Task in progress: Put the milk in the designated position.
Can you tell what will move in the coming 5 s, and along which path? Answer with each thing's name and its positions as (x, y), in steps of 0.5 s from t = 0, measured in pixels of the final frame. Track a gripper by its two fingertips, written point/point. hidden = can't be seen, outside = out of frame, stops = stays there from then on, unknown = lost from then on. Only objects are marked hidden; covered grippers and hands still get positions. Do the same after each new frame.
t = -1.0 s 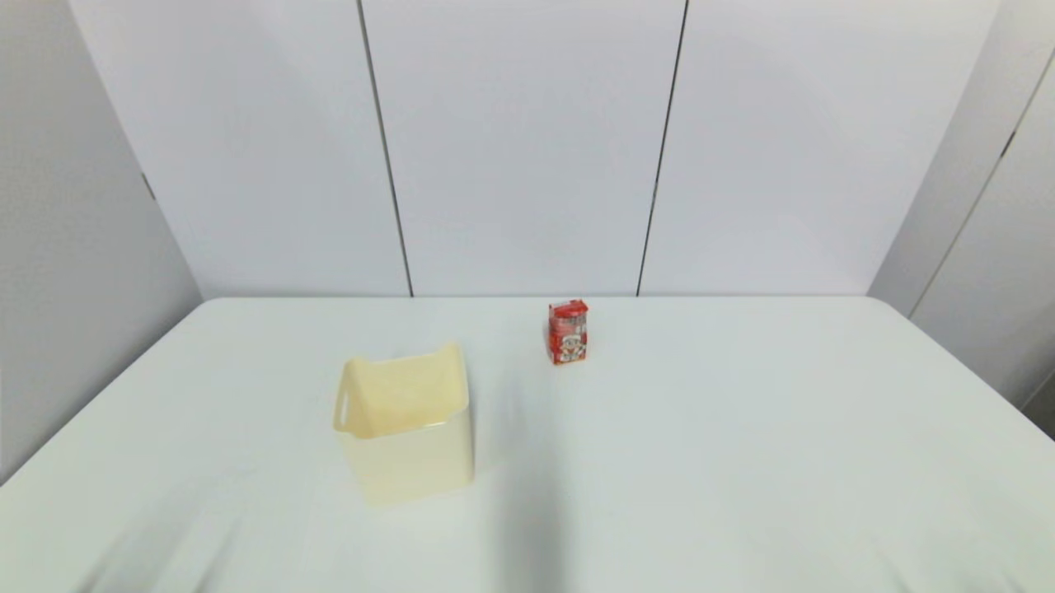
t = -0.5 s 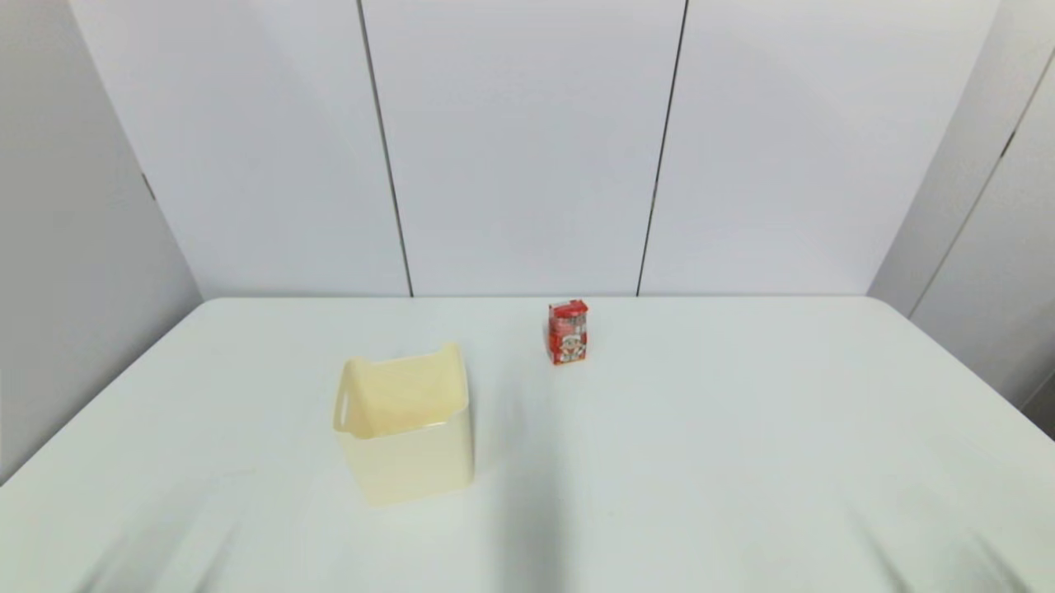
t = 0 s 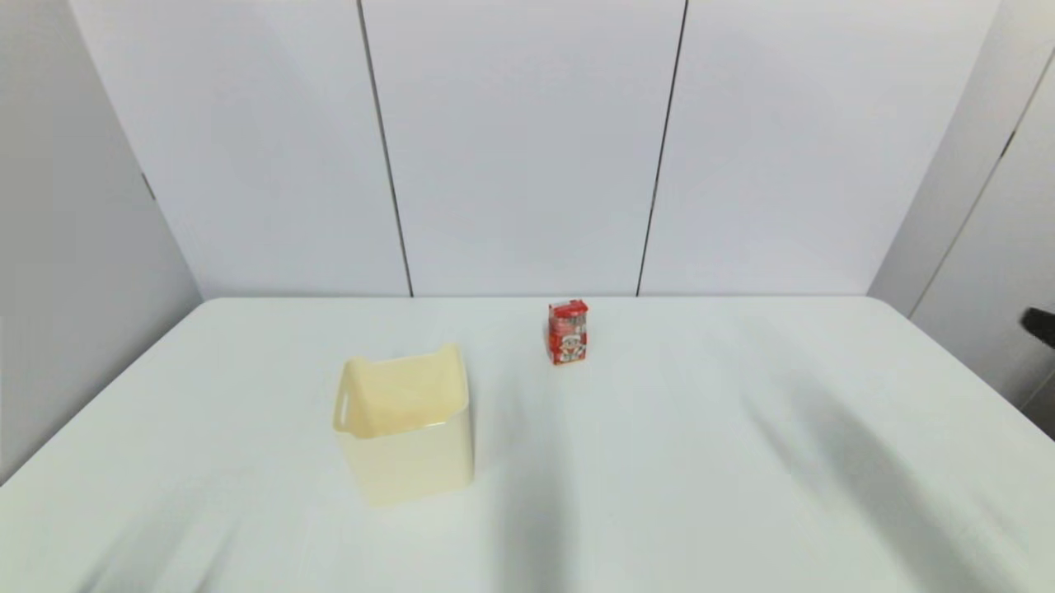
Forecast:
red milk carton: (567, 331) (567, 331) (567, 331) (567, 331) (567, 331) (589, 330) (634, 330) (650, 340) (630, 363) (605, 387) (571, 401)
robot's right gripper: (1007, 316)/outside (696, 331)/(750, 300) (566, 360)/(606, 322) (543, 340)/(587, 313) (554, 341)/(576, 329) (576, 339)/(588, 334) (633, 331)/(646, 325) (638, 348)/(651, 341) (627, 376)/(643, 368) (579, 393)/(597, 386) (530, 418)/(549, 409)

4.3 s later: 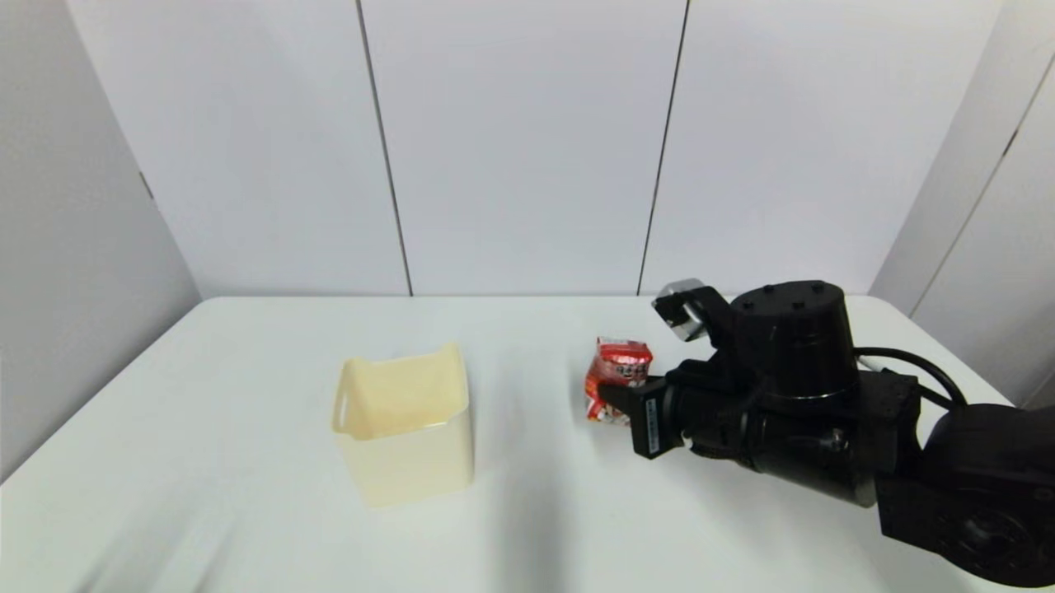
red milk carton: (617, 382) (583, 396) (549, 411) (526, 420) stops
robot's right gripper: (603, 390)/(621, 383) (541, 415)/(560, 406) (523, 418)/(541, 410) (508, 426)/(555, 405) (527, 429)/(589, 400) (645, 363)/(715, 350) (855, 358)/(950, 356) (1019, 513)/outside outside outside outside

